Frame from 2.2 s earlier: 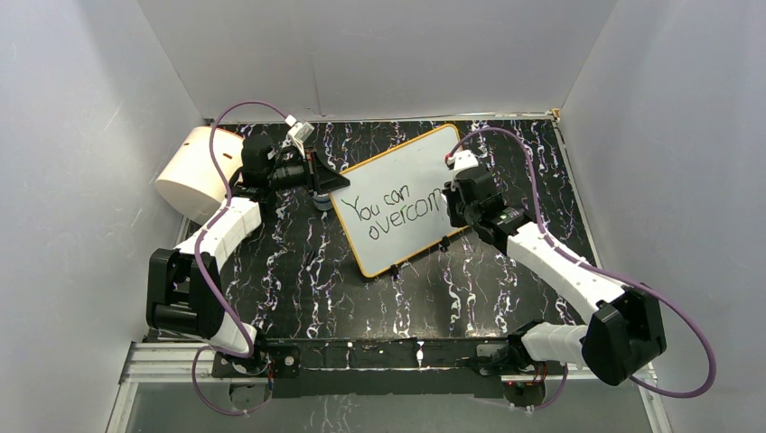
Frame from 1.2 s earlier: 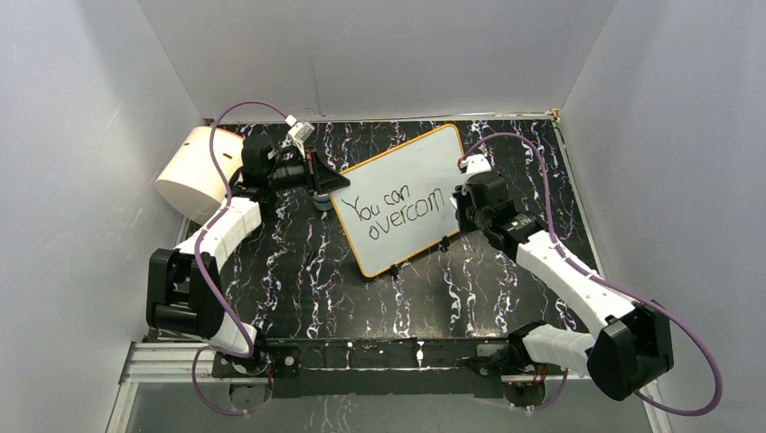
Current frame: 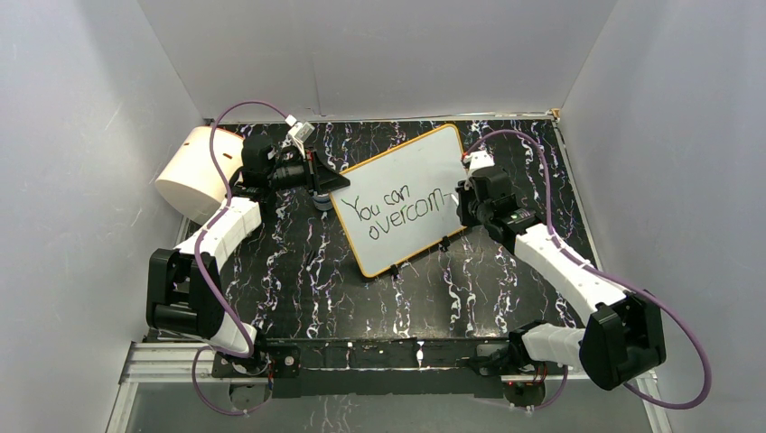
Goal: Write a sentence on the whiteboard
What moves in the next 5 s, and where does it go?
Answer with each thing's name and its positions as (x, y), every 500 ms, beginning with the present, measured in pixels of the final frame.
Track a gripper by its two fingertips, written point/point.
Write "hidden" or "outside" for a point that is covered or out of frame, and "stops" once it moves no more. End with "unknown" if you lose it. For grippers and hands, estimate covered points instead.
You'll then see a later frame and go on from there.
white marker pen: (457, 202) (455, 202) (453, 201) (454, 207) (459, 208) (461, 207) (446, 224) (427, 246) (412, 259) (408, 259) (404, 259)
robot's right gripper: (460, 209)/(462, 209) (458, 202)/(461, 201) (454, 204)/(457, 204) (455, 217)/(458, 217) (463, 216)/(466, 215) (462, 210)/(465, 209) (443, 235)/(446, 234) (430, 255)/(433, 254) (418, 265)/(421, 264) (411, 264)/(413, 263) (407, 264)/(409, 263)

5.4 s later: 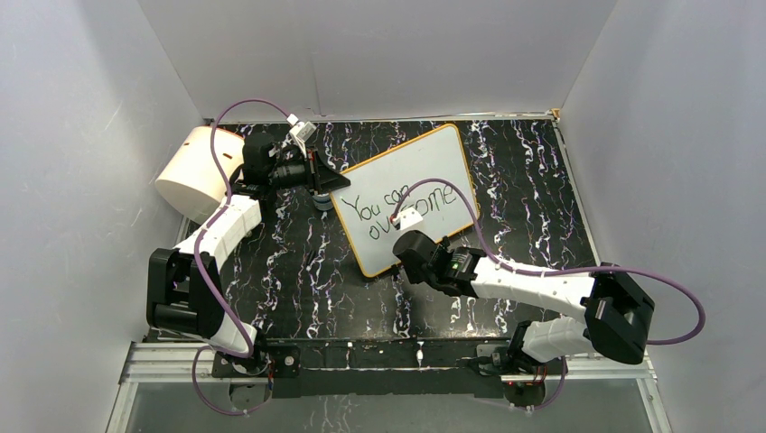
robot's right gripper: (409, 264)/(411, 262) (412, 260)/(414, 259) (408, 258)/(410, 257) (410, 265)/(412, 263) (414, 268)/(416, 267) (415, 265)/(418, 264) (414, 252)/(417, 251) (415, 248)/(417, 246) (415, 255)/(418, 254) (418, 266)/(421, 265) (419, 268)/(421, 266)

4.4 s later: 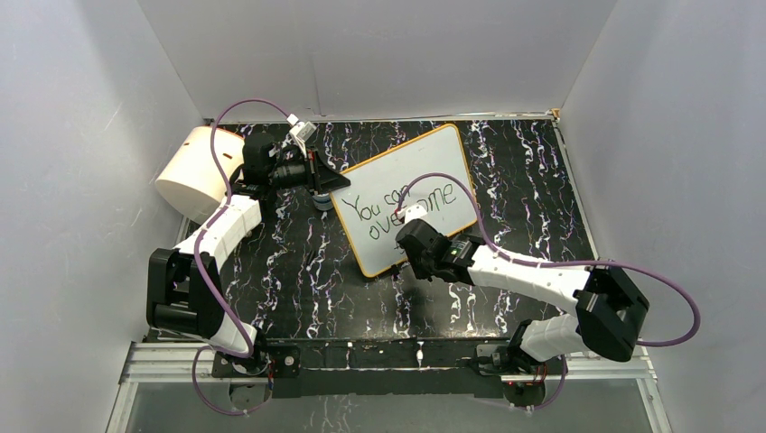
white marker pen: (405, 252) (407, 256) (406, 254) (405, 249) (408, 246) (412, 252) (416, 248) stops
robot's right gripper: (418, 264)/(420, 263) (419, 268)/(422, 267) (419, 265)/(421, 264) (417, 258)/(420, 257) (420, 255)/(423, 254) (425, 264)/(427, 263) (427, 256)/(429, 255) stops

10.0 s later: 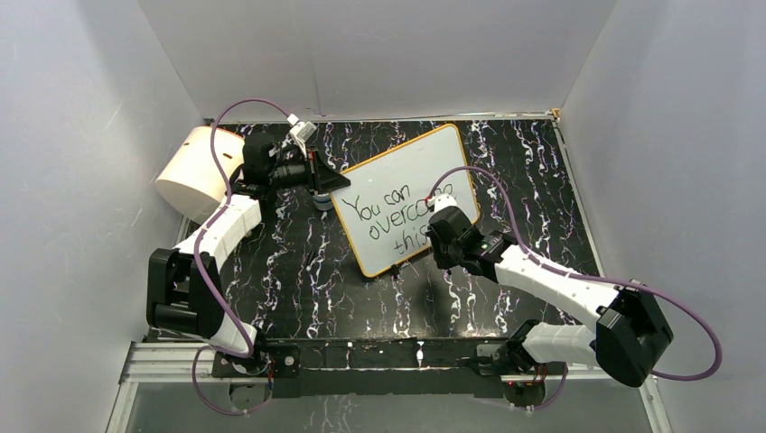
white marker pen: (432, 243) (434, 241) (435, 238) (445, 236) (456, 233) (467, 230) (472, 228) (473, 227) (473, 227) (456, 230) (432, 234)
black marker cap: (310, 257) (310, 257) (310, 257) (310, 257) (310, 257) (310, 257) (310, 257) (310, 257) (310, 257) (311, 248) (314, 234)
robot's left gripper: (350, 182)/(350, 183) (350, 182)/(350, 183) (350, 182)/(350, 183) (350, 186)/(354, 188) (316, 167)/(334, 172) (289, 231)/(308, 227) (296, 255)/(309, 253) (306, 254)/(314, 253) (310, 255)/(314, 255) (309, 252)/(312, 251) (313, 226)/(316, 225)
robot's right gripper: (437, 255)/(440, 254) (442, 252)/(445, 252) (442, 253)/(445, 252) (452, 245)/(455, 244) (465, 245)/(467, 244) (471, 240)/(474, 240) (473, 239)/(476, 238) (474, 239)/(476, 238) (474, 239)/(477, 238) (463, 242)/(465, 241) (433, 244)/(435, 243)

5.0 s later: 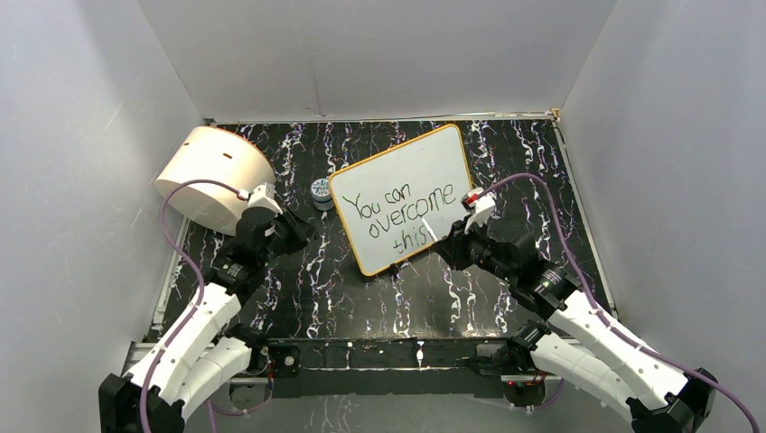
white marker pen: (432, 234) (406, 230) (388, 230) (380, 229) (380, 226) (380, 226) (379, 226) (380, 226) (381, 226) (383, 223) (384, 219)
black marker cap: (314, 234) (334, 211) (352, 204) (362, 203) (365, 202) (365, 201) (365, 202) (366, 203) (368, 206) (374, 205) (376, 201)
robot's left gripper: (313, 227)/(315, 225) (333, 202)/(335, 201) (352, 196)/(354, 195) (361, 196)/(363, 195) (364, 195)/(365, 194) (364, 195)/(365, 194) (363, 196)/(365, 195) (364, 196)/(365, 195) (368, 199)/(369, 198) (372, 200)/(374, 199) (376, 198)/(378, 197)
robot's right gripper: (433, 244)/(436, 243) (409, 239)/(411, 237) (387, 239)/(389, 238) (380, 239)/(382, 237) (382, 236)/(385, 234) (382, 237)/(384, 235) (382, 237)/(384, 235) (382, 237)/(384, 235) (383, 235)/(385, 234) (383, 228)/(385, 226) (383, 224)/(385, 222)

